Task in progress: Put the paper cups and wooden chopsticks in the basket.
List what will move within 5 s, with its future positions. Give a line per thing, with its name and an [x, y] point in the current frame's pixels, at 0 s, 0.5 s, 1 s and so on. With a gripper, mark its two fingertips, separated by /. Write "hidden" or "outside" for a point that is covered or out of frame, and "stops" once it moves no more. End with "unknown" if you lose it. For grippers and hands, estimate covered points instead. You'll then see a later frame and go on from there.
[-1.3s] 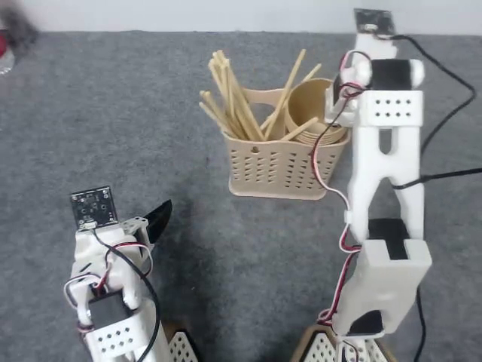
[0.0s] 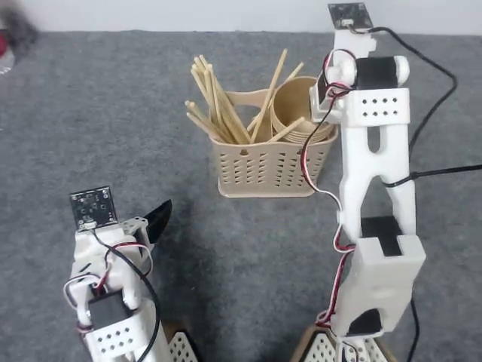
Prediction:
left gripper: [170, 201]/[113, 220] [170, 201]/[113, 220] [156, 206]/[127, 214] [145, 206]/[137, 207] [143, 199]/[137, 201] [153, 226]/[146, 226] [158, 231]/[151, 231] stops
right gripper: [341, 128]/[333, 128] [370, 129]/[360, 129] [366, 162]/[357, 162] [354, 189]/[347, 189] [350, 210]/[343, 210] [344, 239]/[338, 240] [356, 251]/[349, 250] [352, 250]/[346, 249] [345, 248]/[338, 247] stops

